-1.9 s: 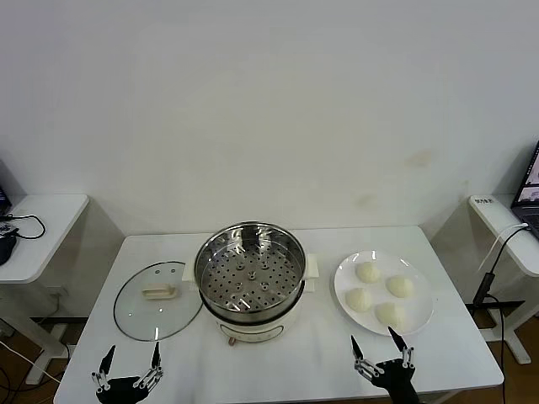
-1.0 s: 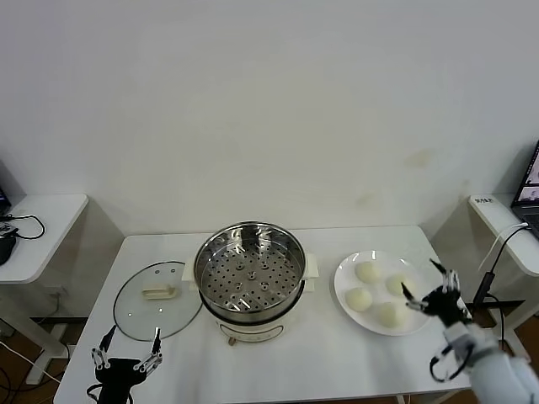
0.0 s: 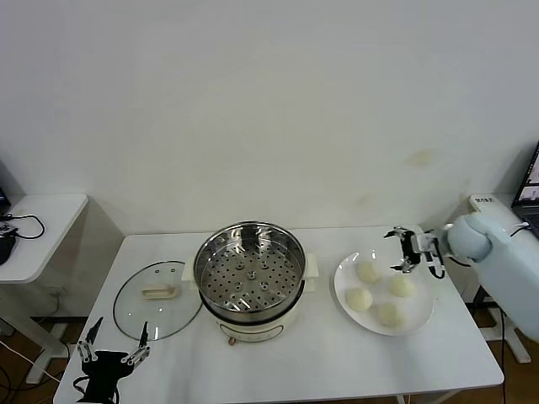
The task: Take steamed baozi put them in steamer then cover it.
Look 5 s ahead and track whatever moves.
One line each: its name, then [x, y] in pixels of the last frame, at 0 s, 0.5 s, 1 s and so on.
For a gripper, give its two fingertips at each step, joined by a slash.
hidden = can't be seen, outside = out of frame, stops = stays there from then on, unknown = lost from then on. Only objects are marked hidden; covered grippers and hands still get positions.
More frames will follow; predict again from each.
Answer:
white baozi: [368, 272] [368, 272] [368, 272] [368, 270] [371, 262] [365, 233] [321, 209] [274, 219] [251, 237] [248, 245] [248, 246]
robot's left gripper: [103, 320]/[146, 324] [98, 318]/[141, 322] [93, 319]/[137, 322] [91, 318]/[136, 322] [91, 318]/[136, 321] [96, 315]/[140, 319] [93, 312]/[137, 316] [86, 310]/[131, 314] [90, 306]/[135, 310] stops
robot's right gripper: [383, 242]/[388, 270] [371, 258]/[381, 285] [368, 257]/[377, 283] [364, 260]/[372, 283] [366, 257]/[372, 277] [364, 220]/[371, 241] [307, 190]/[317, 213] [255, 216]/[271, 235] [242, 233]/[261, 246] [237, 238]/[261, 250] [242, 212]/[266, 232]

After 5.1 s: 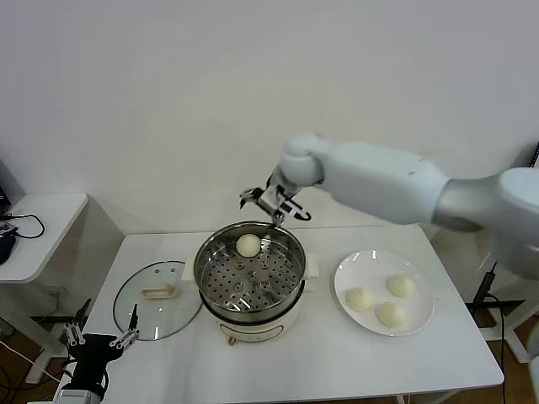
white baozi: [360, 300] [360, 300] [360, 300] [360, 300] [360, 300] [360, 300] [364, 286] [352, 250] [297, 231] [246, 246] [225, 260]
robot's left gripper: [90, 302]/[135, 306] [92, 296]/[137, 302] [92, 294]/[136, 300] [89, 297]/[134, 303] [88, 297]/[132, 303] [87, 299]/[131, 304] [87, 298]/[131, 304] [85, 295]/[130, 301] [87, 292]/[132, 297] [84, 288]/[129, 293] [83, 287]/[129, 291]
robot's right gripper: [250, 203]/[273, 226] [330, 207]/[344, 238] [366, 249]/[375, 280] [366, 277]/[376, 307] [356, 284]/[366, 313] [355, 289]/[363, 313] [360, 282]/[366, 303] [355, 237]/[361, 260] [287, 214]/[292, 239] [237, 243]/[242, 268] [218, 256]/[221, 280]

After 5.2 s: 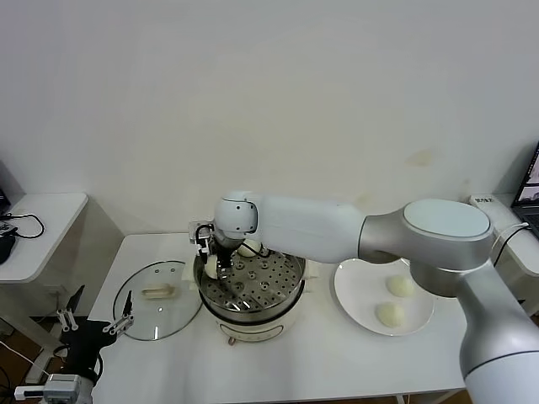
white baozi: [390, 315] [390, 315] [390, 315] [390, 315] [390, 315] [390, 315] [391, 310] [393, 299] [382, 265] [333, 226] [270, 242]
robot's left gripper: [84, 287]/[129, 292] [85, 288]/[130, 293] [93, 288]/[138, 294] [102, 292]/[146, 299] [100, 295]/[144, 301] [97, 297]/[141, 303] [96, 297]/[139, 303] [96, 297]/[139, 302] [96, 293]/[140, 299] [95, 292]/[139, 298] [84, 290]/[130, 296]
robot's right gripper: [216, 254]/[220, 281] [234, 236]/[241, 267] [306, 226]/[318, 258] [375, 258]/[389, 290] [395, 288]/[409, 320] [393, 300]/[406, 330] [386, 304]/[396, 328] [390, 304]/[397, 323] [385, 257]/[390, 277] [325, 207]/[332, 228] [258, 237]/[270, 256]

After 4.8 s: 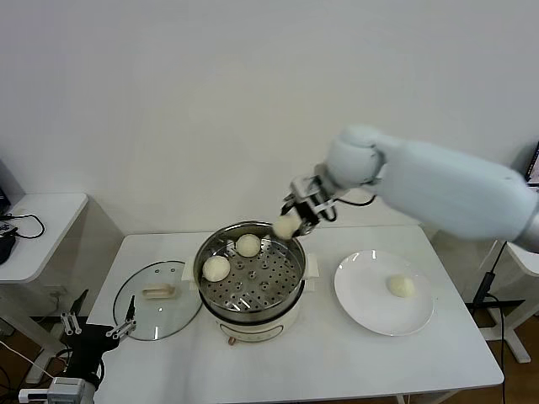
white baozi: [286, 226] [245, 266] [245, 284] [244, 290] stops
white baozi: [401, 286] [401, 286] [401, 286] [401, 286] [401, 286] [401, 286] [401, 286] [401, 286] [401, 286] [399, 281] [389, 256]
robot's left gripper: [89, 292]/[134, 298] [80, 289]/[126, 294] [78, 290]/[125, 294] [78, 289]/[125, 293] [79, 287]/[126, 292] [90, 281]/[135, 288] [99, 281]/[143, 288] [98, 285]/[142, 293] stops
robot's right gripper: [281, 220]/[291, 239] [239, 260]/[255, 277] [237, 281]/[256, 292] [231, 285]/[260, 297] [248, 250]/[279, 269] [337, 218]/[356, 248] [403, 250]/[414, 281] [420, 259]/[428, 288] [405, 268]/[410, 295] [401, 277]/[406, 299] [404, 274]/[408, 292]

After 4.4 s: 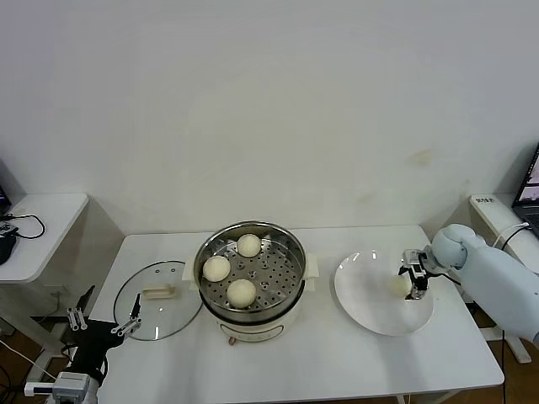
white baozi: [401, 286] [391, 261] [381, 236] [331, 225] [285, 241] [274, 257] [274, 265] stops
robot's left gripper: [94, 287]/[138, 295] [94, 287]/[138, 294] [99, 282]/[143, 290] [99, 282]/[143, 290] [94, 281]/[139, 288] [95, 279]/[140, 286] [93, 281]/[138, 288] [93, 279]/[138, 285] [94, 281]/[138, 286] [85, 286]/[128, 295] [99, 300]/[122, 321]
robot's right gripper: [401, 276]/[406, 300] [403, 277]/[407, 295] [395, 241]/[399, 260] [327, 208]/[332, 230] [281, 234]/[285, 256] [275, 250]/[279, 271] [276, 247]/[281, 277] [276, 220]/[274, 253] [294, 182]/[273, 212] [397, 198]/[360, 209] [479, 260]/[436, 259]

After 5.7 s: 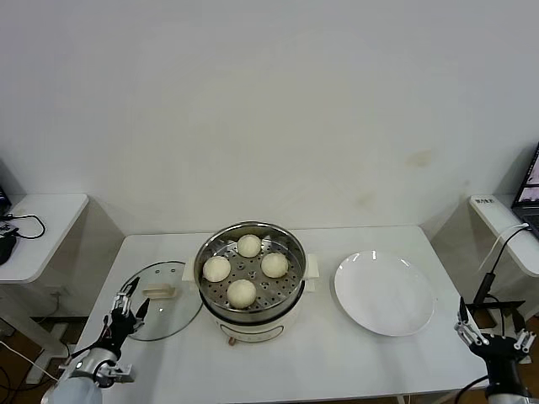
glass lid with cream handle: [158, 300] [158, 300] [158, 300] [160, 299] [159, 298] [146, 297] [116, 290] [106, 263] [163, 252] [207, 256] [237, 256]
robot's left gripper: [136, 280]/[147, 301] [146, 270]/[156, 291] [149, 266]/[158, 287] [147, 260]/[155, 280] [151, 267]/[154, 275] [144, 270]/[145, 272] [106, 261]/[107, 263] [89, 231]/[91, 233] [149, 216]/[151, 218] [197, 220]/[198, 222] [231, 222]/[232, 225]
robot's right gripper: [510, 304]/[463, 297] [519, 314]/[471, 306] [518, 318]/[470, 310] [516, 319]/[468, 310] [515, 318]/[467, 310] [510, 317]/[463, 310] [490, 310]/[446, 305] [473, 304]/[430, 301] [452, 297]/[410, 297] [426, 295]/[387, 298] [415, 297]/[378, 301]

